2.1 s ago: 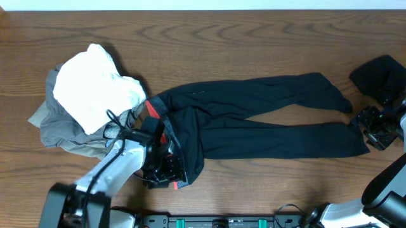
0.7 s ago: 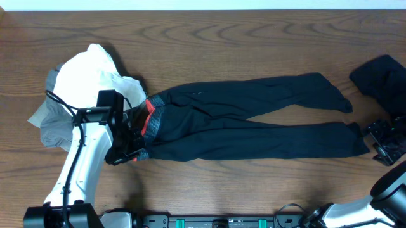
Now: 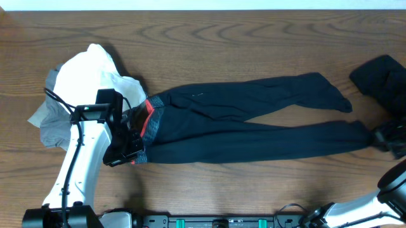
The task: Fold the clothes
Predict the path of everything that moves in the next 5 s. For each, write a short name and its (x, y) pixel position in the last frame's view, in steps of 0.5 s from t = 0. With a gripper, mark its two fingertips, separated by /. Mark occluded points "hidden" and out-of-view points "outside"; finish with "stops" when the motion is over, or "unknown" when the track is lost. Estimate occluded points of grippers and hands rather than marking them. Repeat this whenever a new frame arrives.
dark leggings with red-trimmed waistband: (243, 121) (244, 122) (238, 110) (242, 108) (249, 108) (249, 108) (245, 108) (255, 110) (264, 110) (249, 117) (249, 117)
robot's left gripper: (134, 159)/(134, 159) (129, 152)/(130, 151) (129, 112)/(130, 112) (138, 94)/(138, 94) (131, 96)/(145, 94) (134, 108)/(147, 106) (131, 100)/(147, 98) (129, 102)/(146, 101) (129, 106)/(146, 104) (129, 106)/(147, 104) (133, 112)/(152, 109)
robot's right gripper: (376, 142)/(376, 142) (393, 120)/(393, 120) (376, 79)/(376, 79) (370, 80)/(370, 80) (374, 85)/(383, 98) (367, 92)/(381, 109) (341, 99)/(342, 99) (375, 81)/(375, 81) (280, 82)/(280, 82) (230, 105)/(231, 105) (237, 101)/(247, 98)

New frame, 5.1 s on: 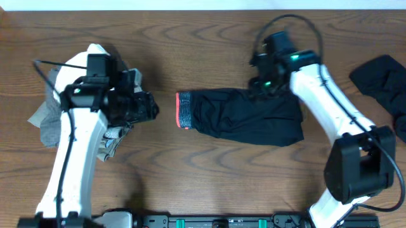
dark leggings with red-trimmed waistband: (249, 117) (249, 117) (249, 119) (249, 119) (249, 119) (241, 121) (221, 126) (206, 128) stops
robot's left gripper: (140, 114)/(159, 110) (169, 113)/(192, 107) (191, 122)/(198, 120) (182, 126)/(198, 124) (178, 120)/(199, 118) (198, 117)/(199, 117) (169, 118)/(170, 118) (195, 100)/(196, 100) (228, 123)/(242, 128) (181, 105)/(208, 109) (151, 125)/(177, 123)
robot's right gripper: (250, 97)/(261, 95) (272, 97)/(284, 98) (272, 98)/(282, 99) (273, 99)/(282, 100) (273, 99)/(281, 100) (273, 99)/(281, 99) (275, 99)/(282, 100) (278, 98)/(286, 99) (281, 98)/(290, 99) stops

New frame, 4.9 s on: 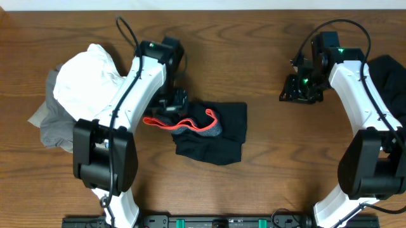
dark leggings with red-trimmed waistband: (204, 130) (204, 129) (207, 131) (213, 132) (221, 134) stops
robot's left gripper: (153, 117)/(180, 116) (157, 129)/(173, 125) (164, 123)/(165, 123) (215, 127)/(216, 128) (229, 140)/(241, 147) (219, 114)/(245, 125) (153, 95)/(179, 94) (160, 101)/(189, 101) (191, 123)/(214, 128) (205, 128)/(225, 136) (187, 126)/(210, 125)
robot's right gripper: (281, 98)/(290, 100) (280, 99)/(290, 100) (281, 99)/(290, 100) (280, 98)/(290, 100) (282, 97)/(294, 100) (270, 93)/(278, 95) (211, 125)/(217, 122) (236, 150)/(241, 149) (247, 141)/(253, 141) stops

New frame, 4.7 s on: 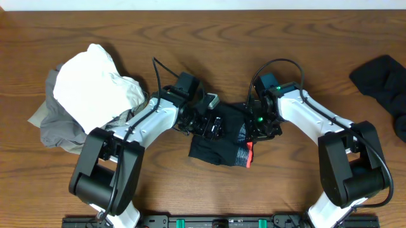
dark leggings with red-trimmed waistband: (223, 134) (223, 134) (225, 134) (191, 100) (159, 74) (135, 78) (111, 83) (96, 86) (95, 86) stops
robot's left gripper: (203, 130)/(224, 136) (188, 125)/(210, 123) (219, 137)/(228, 137) (218, 130)/(219, 130) (133, 72)/(135, 71) (84, 104)/(100, 88) (51, 113)/(72, 90) (96, 85)/(130, 91) (100, 122)/(144, 142) (94, 124)/(139, 140) (94, 124)/(139, 140)
robot's right gripper: (247, 140)/(253, 140) (246, 140)/(253, 140) (247, 140)/(253, 140) (259, 123)/(267, 123) (264, 102)/(274, 102) (263, 104)/(271, 104) (263, 105)/(270, 105) (264, 93)/(274, 91) (278, 123)/(312, 104) (280, 135)/(314, 117) (290, 140)/(327, 124)

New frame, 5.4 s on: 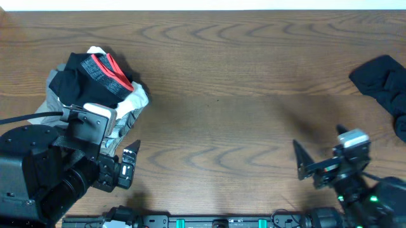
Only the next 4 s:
robot's left gripper: (94, 125)/(139, 141) (94, 125)/(139, 141) (94, 125)/(139, 141) (94, 125)/(139, 141) (94, 125)/(139, 141) (85, 101)/(132, 112) (108, 111)/(148, 121) (118, 119)/(154, 128) (122, 123)/(156, 131)
robot's right gripper: (294, 141)/(333, 128) (283, 145)/(316, 135) (277, 147)/(306, 140) stops

